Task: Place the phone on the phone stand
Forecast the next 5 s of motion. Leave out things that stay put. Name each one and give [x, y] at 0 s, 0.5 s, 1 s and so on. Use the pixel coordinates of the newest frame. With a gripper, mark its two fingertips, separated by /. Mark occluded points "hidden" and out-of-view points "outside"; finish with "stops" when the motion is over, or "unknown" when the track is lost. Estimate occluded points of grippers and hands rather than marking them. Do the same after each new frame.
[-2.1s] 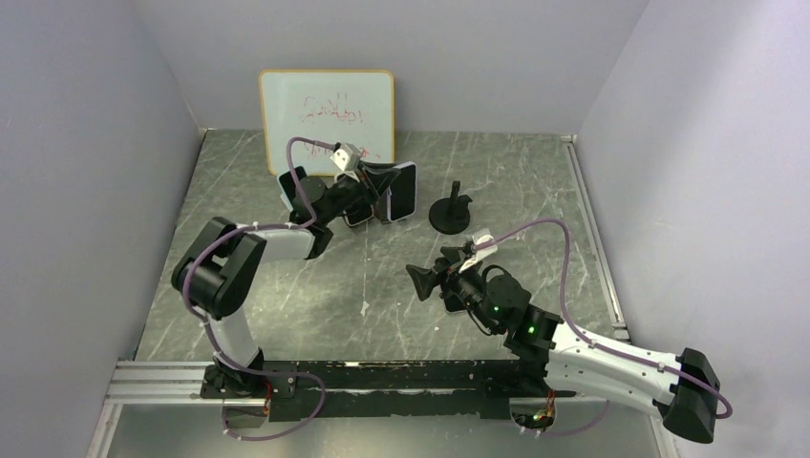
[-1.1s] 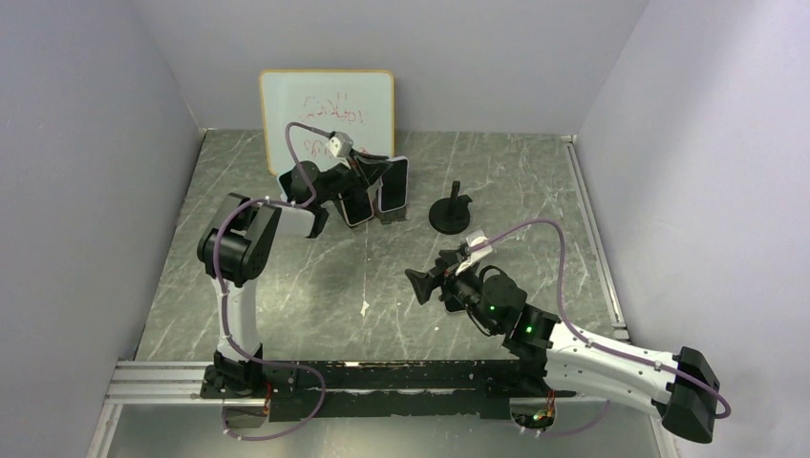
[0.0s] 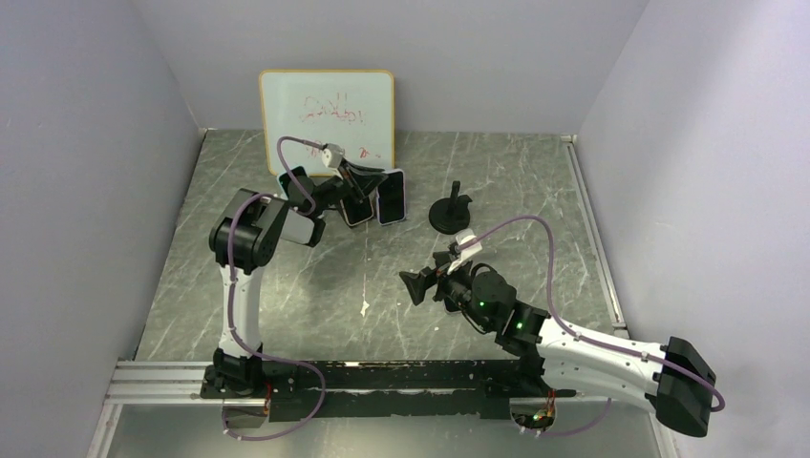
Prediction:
black round-base phone stand: [451, 210] [451, 210] [451, 210] [451, 210] [451, 210] [451, 210] [451, 210] [448, 211] [430, 223] [405, 257] [391, 252]
robot's left gripper: [386, 174]/[387, 175] [387, 173]/[388, 175] [381, 173]/[390, 184] [372, 164]/[387, 182] [360, 140]/[377, 166] [362, 185]/[379, 206] [376, 217]/[389, 234] [357, 187]/[382, 207] [329, 202]/[360, 211] [325, 213]/[356, 223] [325, 222]/[356, 233]
robot's right gripper: [401, 271]/[433, 253] [400, 271]/[432, 253] [398, 272]/[429, 253] [405, 265]/[437, 249] [433, 239]/[469, 237] [442, 213]/[479, 216] [451, 199]/[477, 202] [454, 203]/[460, 203] [435, 213]/[445, 212] [413, 257]/[423, 254] [389, 250]/[402, 248]

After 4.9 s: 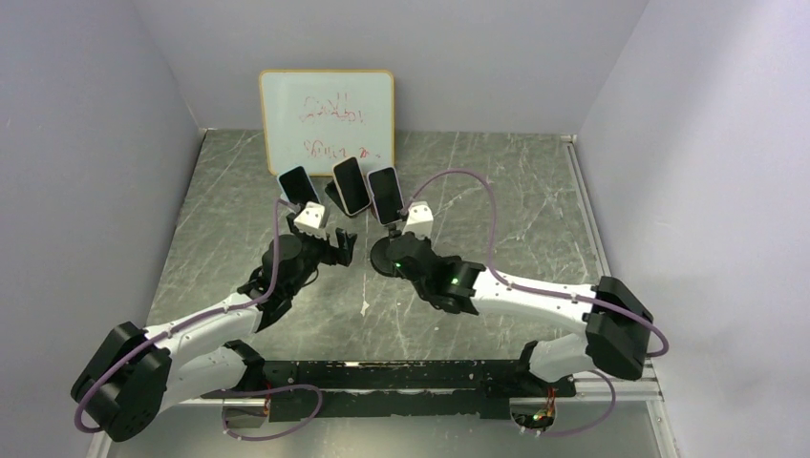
black phone with pink edge: [454, 283] [454, 283] [454, 283] [454, 283] [454, 282] [451, 283] [428, 306] [404, 317] [403, 319] [407, 311] [406, 240]
robot's left gripper: [324, 222]/[355, 233] [325, 223]/[357, 234] [332, 227]/[362, 241] [336, 235]/[363, 251] [339, 242]/[365, 257] [343, 253]/[367, 266] [356, 287]/[376, 291] [378, 294]/[394, 296] [399, 311]/[400, 311] [405, 308]/[406, 309] [401, 229]/[402, 232]
robot's right gripper: [393, 251]/[403, 249] [378, 246]/[418, 240] [441, 267]/[478, 269] [437, 285]/[472, 285] [439, 286]/[471, 286] [435, 285]/[465, 285] [417, 314]/[444, 307] [393, 327]/[418, 311] [390, 330]/[414, 311] [410, 275]/[442, 258] [397, 270]/[417, 250]

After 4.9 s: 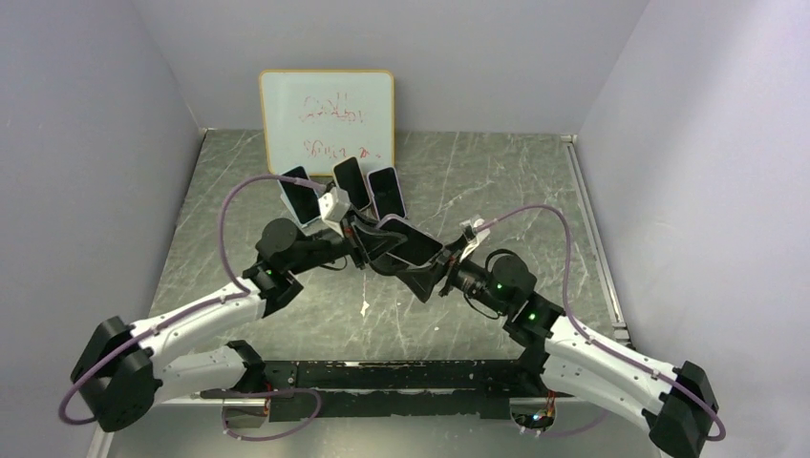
black phone with pink edge: [409, 242] [389, 225] [381, 226] [376, 223] [377, 222] [376, 220] [375, 223] [375, 237] [373, 247] [372, 234] [372, 230]
robot's left gripper: [404, 231]/[405, 234] [382, 215]/[383, 217] [374, 218]/[374, 220] [368, 213]/[368, 215] [368, 212]/[369, 214] [368, 213]/[368, 215] [365, 206]/[368, 215] [369, 237]/[369, 240] [367, 249]/[367, 253] [369, 237]/[368, 240] [368, 232]/[368, 236]
robot's right gripper: [398, 271]/[420, 252] [391, 266]/[401, 239] [393, 254]/[402, 222] [404, 238]/[421, 207] [388, 246]/[394, 217] [382, 233]/[382, 219] [382, 232]/[382, 230] [388, 242]/[388, 240] [388, 249]/[389, 227] [387, 234]/[387, 215] [381, 234]/[380, 223]

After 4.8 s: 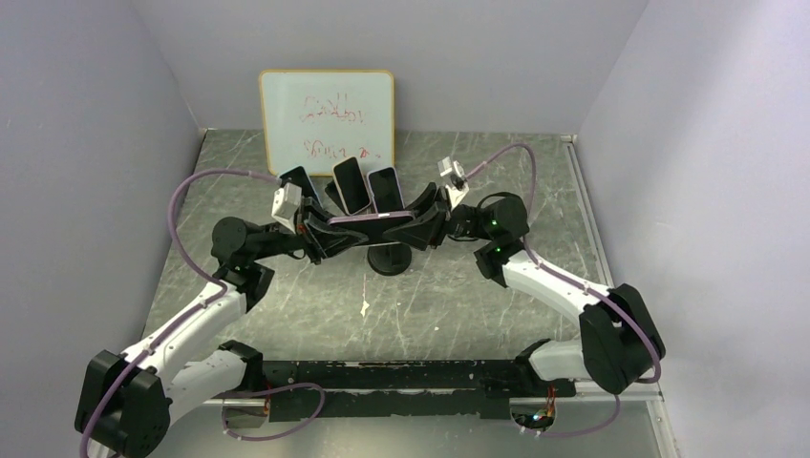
black phone with pink edge: [372, 230] [372, 229] [394, 229] [416, 229] [421, 233] [416, 234] [413, 237] [399, 246] [390, 255] [388, 262] [386, 268]
robot's left gripper: [367, 233]/[367, 236] [368, 231]/[368, 234] [367, 215]/[371, 230] [357, 213]/[370, 234] [378, 228]/[391, 255] [385, 223]/[400, 247] [401, 235]/[403, 239] [401, 245]/[402, 249] stops
robot's right gripper: [383, 232]/[382, 222] [376, 236]/[376, 228] [392, 228]/[392, 226] [424, 232]/[424, 230] [424, 241]/[424, 238] [418, 242]/[419, 239] [416, 242]/[416, 240] [405, 250]/[405, 248] [392, 258]/[392, 256] [395, 269]/[395, 267] [390, 277]/[390, 275]

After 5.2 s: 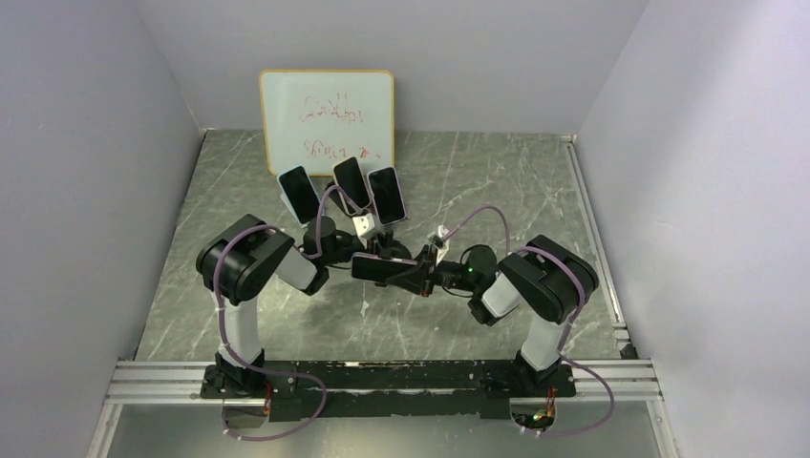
robot's right gripper: [389, 280]/[389, 279] [386, 282]/[386, 280] [384, 281]/[386, 271] [392, 261]/[409, 229] [384, 289]/[409, 253] [401, 294]/[417, 254] [401, 290]/[408, 252] [396, 288]/[402, 251] [392, 283]/[398, 254] [387, 284]/[399, 255] [375, 285]/[395, 260]

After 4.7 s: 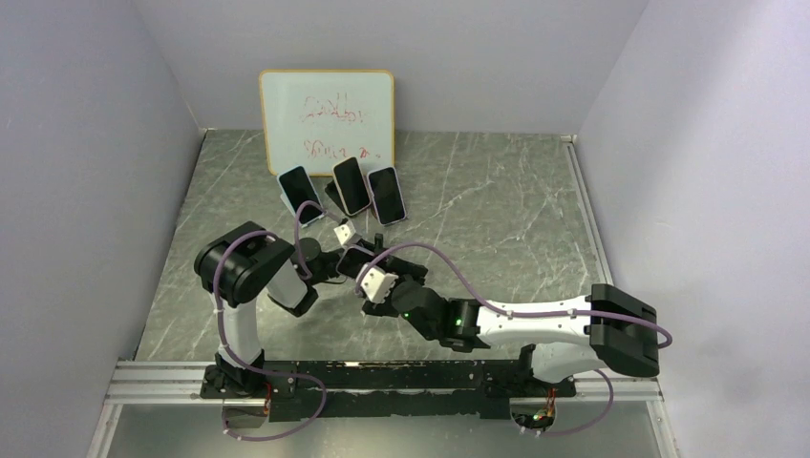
black phone with pink edge: [371, 267] [371, 263] [372, 259] [372, 256] [373, 252] [385, 254] [392, 258] [387, 259] stops
robot's left gripper: [390, 254]/[392, 258] [384, 250]/[387, 253] [382, 246]/[386, 250] [380, 245]/[384, 248] [375, 236]/[379, 239] [386, 228]/[390, 232] [381, 221]/[400, 241] stops
robot's right gripper: [380, 286]/[396, 259] [372, 285]/[394, 262] [365, 283]/[392, 266] [360, 278]/[388, 268] [372, 280]/[408, 268] [395, 277]/[431, 260] [382, 271]/[416, 251] [371, 270]/[402, 248] [364, 258]/[398, 236] [382, 236]/[418, 221] [365, 243]/[405, 234]

